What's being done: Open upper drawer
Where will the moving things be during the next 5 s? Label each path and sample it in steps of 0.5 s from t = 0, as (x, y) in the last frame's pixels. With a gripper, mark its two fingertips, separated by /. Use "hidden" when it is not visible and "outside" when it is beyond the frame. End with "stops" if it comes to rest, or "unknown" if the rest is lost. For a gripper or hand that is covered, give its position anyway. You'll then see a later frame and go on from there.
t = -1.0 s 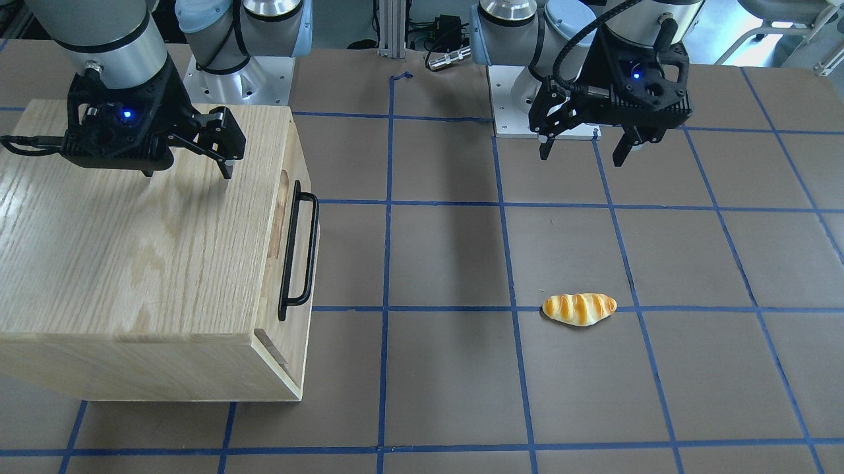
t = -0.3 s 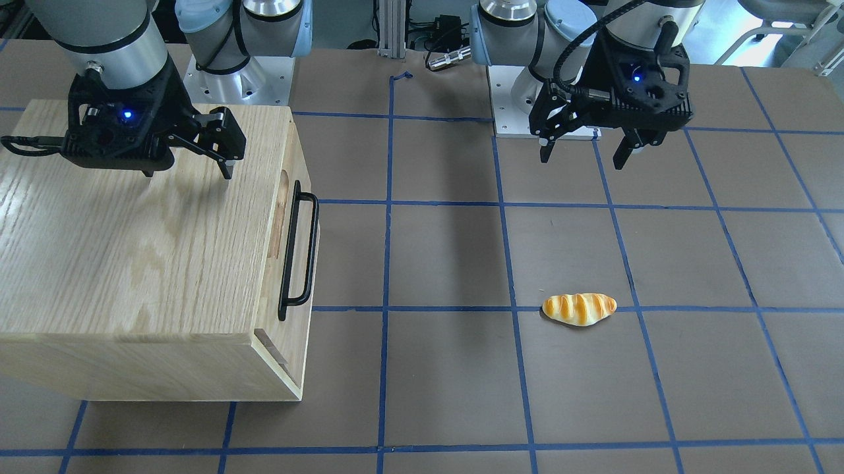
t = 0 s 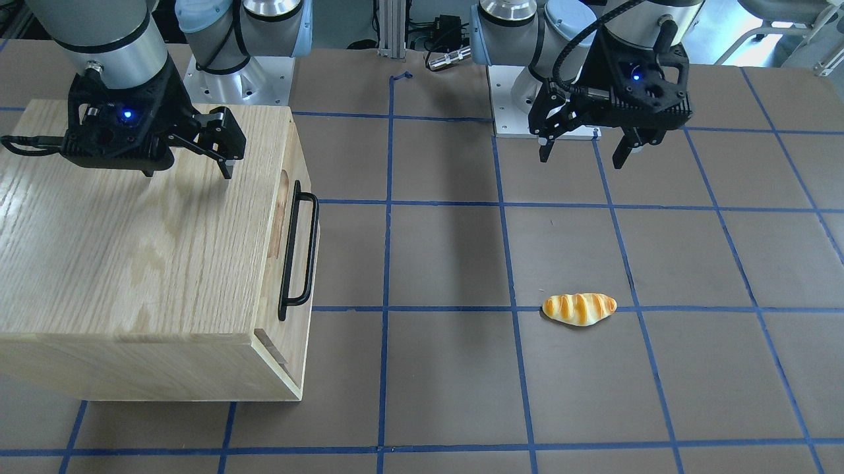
wooden upper drawer with black handle: (202, 248) (202, 248) (202, 248) (202, 248) (202, 248) (202, 248) (202, 248) (207, 248) (219, 248) (238, 248) (263, 248)
robot's left gripper: (613, 165)/(546, 159) (610, 171)/(544, 166) (576, 202)/(515, 200) (474, 245)/(417, 243) (383, 260)/(324, 251) (359, 262)/(301, 252) (359, 264)/(302, 255) (364, 270)/(307, 260) (382, 276)/(324, 265) (402, 277)/(344, 266) (426, 278)/(368, 267)

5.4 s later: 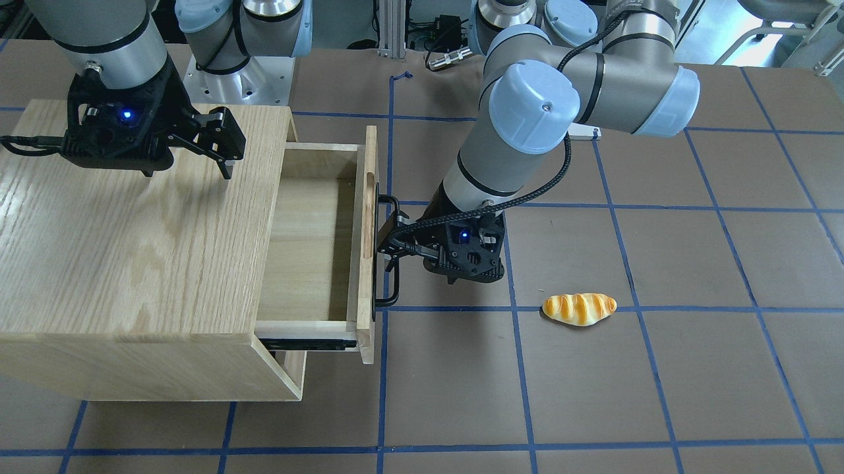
wooden upper drawer with black handle: (283, 248) (307, 248) (330, 248) (353, 248) stops
robot's left gripper: (448, 279)/(391, 268) (481, 271)/(425, 261) (498, 268)/(443, 261) (519, 265)/(464, 258) (532, 258)/(477, 251) (596, 209)/(536, 203) (640, 156)/(573, 154) (629, 171)/(560, 169) (633, 173)/(565, 170) stops

